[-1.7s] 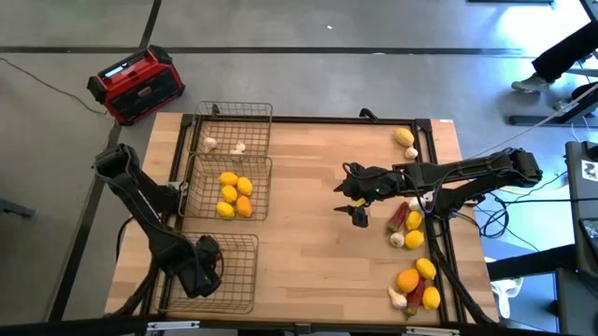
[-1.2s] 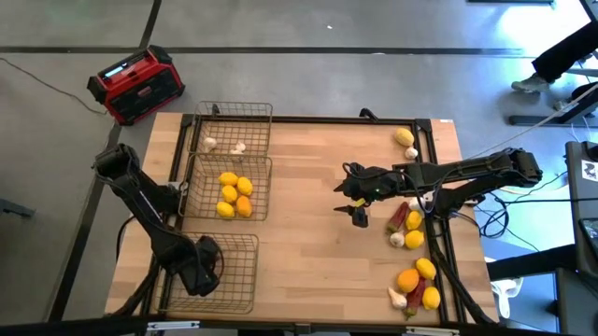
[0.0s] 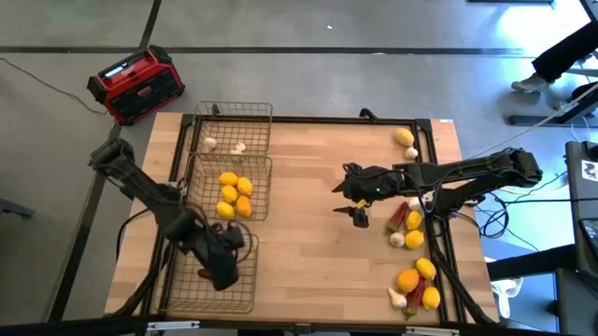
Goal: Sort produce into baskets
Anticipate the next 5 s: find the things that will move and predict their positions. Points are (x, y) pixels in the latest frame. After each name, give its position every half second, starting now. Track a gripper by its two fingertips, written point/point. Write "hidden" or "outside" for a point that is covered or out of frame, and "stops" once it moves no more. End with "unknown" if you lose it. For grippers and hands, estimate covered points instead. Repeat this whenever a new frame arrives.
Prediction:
red pepper: (398, 217) (398, 217) (398, 217) hidden hidden (374, 213) (366, 210) (365, 209) (361, 207) (351, 205) (331, 202)
robot's left gripper: (233, 259)/(236, 271) (266, 227)/(267, 240) (279, 217)/(280, 230) (280, 214)/(281, 227) (280, 214)/(282, 227) (281, 214)/(282, 227) stops
robot's right gripper: (335, 211)/(333, 193) (364, 209)/(365, 193) (386, 221)/(390, 208) (397, 228)/(406, 217) (386, 233)/(394, 222) (362, 226)/(367, 212) (361, 217)/(360, 201) (366, 215)/(366, 199) (366, 214)/(366, 199) (356, 211)/(357, 205) (335, 206)/(336, 198)

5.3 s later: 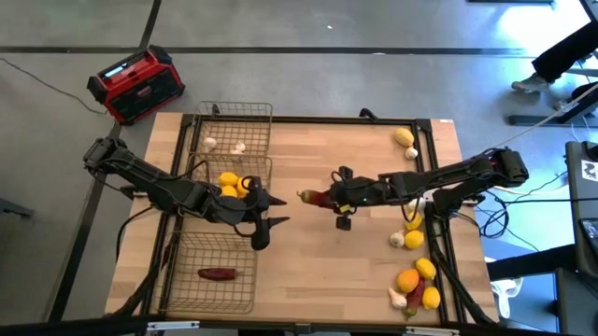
red pepper: (317, 199) (311, 199) (305, 199) (302, 201) (294, 205) (276, 217) (247, 238) hidden hidden hidden hidden
robot's left gripper: (287, 205)/(289, 218) (292, 199)/(296, 212) (301, 194)/(305, 207) (303, 194)/(307, 207) (302, 198)/(304, 208) (280, 211)/(280, 222) (254, 230)/(253, 241) (220, 249)/(222, 257) (209, 254)/(212, 262) (217, 251)/(219, 259) (217, 250)/(222, 262)
robot's right gripper: (320, 203)/(321, 195) (307, 198)/(308, 190) (307, 205)/(308, 196) (302, 208)/(302, 200) (306, 214)/(306, 199) (331, 214)/(331, 198) (331, 213)/(331, 197) (331, 212)/(331, 196) stops

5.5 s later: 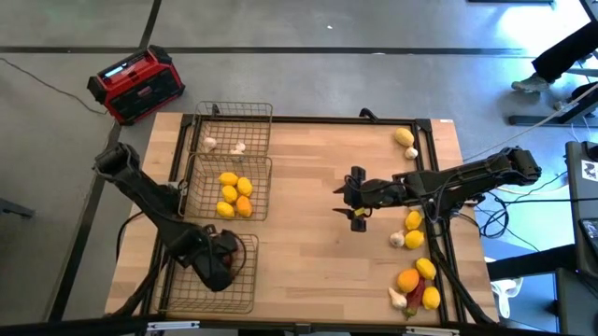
pale yellow lemon: (404, 137) (404, 137) (404, 137) (404, 137) hidden hidden hidden (404, 142) (401, 145) (377, 144) hidden
robot's left gripper: (225, 254)/(229, 267) (245, 244)/(247, 258) (259, 209)/(264, 223) (272, 202)/(277, 216) (274, 200)/(279, 215) stops
robot's right gripper: (334, 209)/(334, 193) (349, 200)/(352, 185) (358, 181)/(365, 167) (376, 155)/(386, 145) (388, 148)/(398, 140) (392, 145)/(408, 136) (394, 139)/(409, 129) (394, 142)/(406, 133) (396, 146)/(405, 138) (367, 145)/(375, 137) (335, 156)/(340, 147)

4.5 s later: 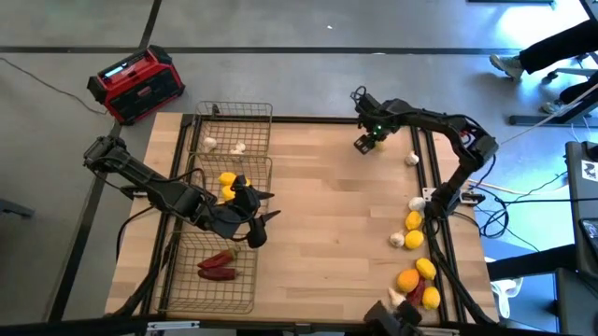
pale yellow lemon: (377, 144) hidden (316, 175) (295, 194) (294, 199) (292, 203) (290, 205) (287, 207) (273, 200) (252, 187) (237, 179)
robot's left gripper: (275, 196)/(280, 211) (275, 198)/(280, 212) (278, 194)/(284, 207) (278, 191)/(288, 209) (285, 191)/(294, 212) (291, 195)/(297, 215) (293, 199)/(297, 215) (288, 203)/(292, 218) (274, 196)/(278, 211) (249, 185)/(257, 197) (221, 181)/(232, 189)
robot's right gripper: (367, 145)/(375, 137) (335, 156)/(340, 147) (309, 182)/(310, 171) (293, 199)/(292, 185) (292, 207)/(289, 193) (291, 209)/(287, 195) (291, 209)/(287, 193) (315, 207)/(311, 186) (331, 203)/(333, 183) (333, 206)/(336, 187) (335, 206)/(338, 188)

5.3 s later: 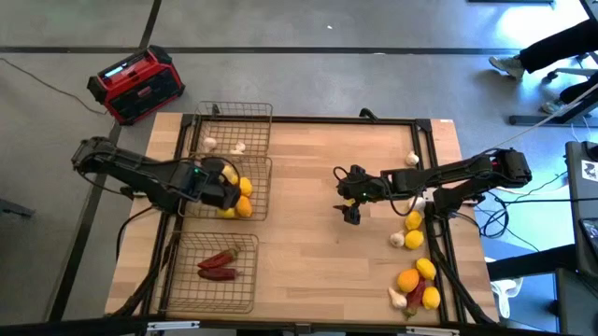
robot's left gripper: (216, 179)/(228, 185) (219, 186)/(230, 192) (219, 190)/(231, 195) (222, 191)/(234, 197) (221, 190)/(236, 198) (241, 182)/(253, 192) (256, 185)/(267, 197) (264, 186)/(273, 201) stops
robot's right gripper: (334, 206)/(337, 188) (334, 206)/(337, 188) (334, 204)/(338, 186) (334, 204)/(338, 186) (334, 204)/(338, 186) (334, 205)/(337, 186) (342, 192)/(350, 176) (377, 166)/(389, 152) (392, 160)/(406, 148) (400, 162)/(415, 152) (402, 164)/(417, 154)

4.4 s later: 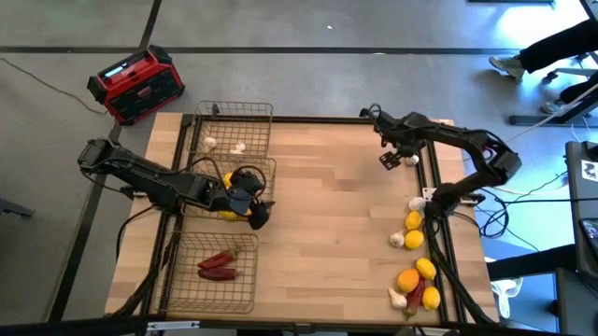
white garlic bulb: (412, 159) (412, 159) (412, 159) hidden (403, 156) hidden hidden hidden (325, 187) (321, 207) (320, 211)
robot's left gripper: (266, 188)/(275, 203) (266, 188)/(274, 203) (266, 190)/(274, 205) (266, 190)/(274, 205) (266, 190)/(274, 205) (266, 190)/(274, 205) (267, 190)/(275, 205) (281, 186)/(286, 204) (295, 186)/(300, 207) (310, 194)/(313, 215) (316, 204)/(317, 221)
robot's right gripper: (398, 161)/(413, 151) (402, 163)/(417, 153) (402, 167)/(416, 156) (399, 168)/(412, 158) (396, 163)/(409, 153) (397, 160)/(404, 154) (384, 160)/(390, 155) (341, 162)/(344, 156) (326, 193)/(323, 186) (322, 214)/(319, 205) (321, 218)/(318, 209)

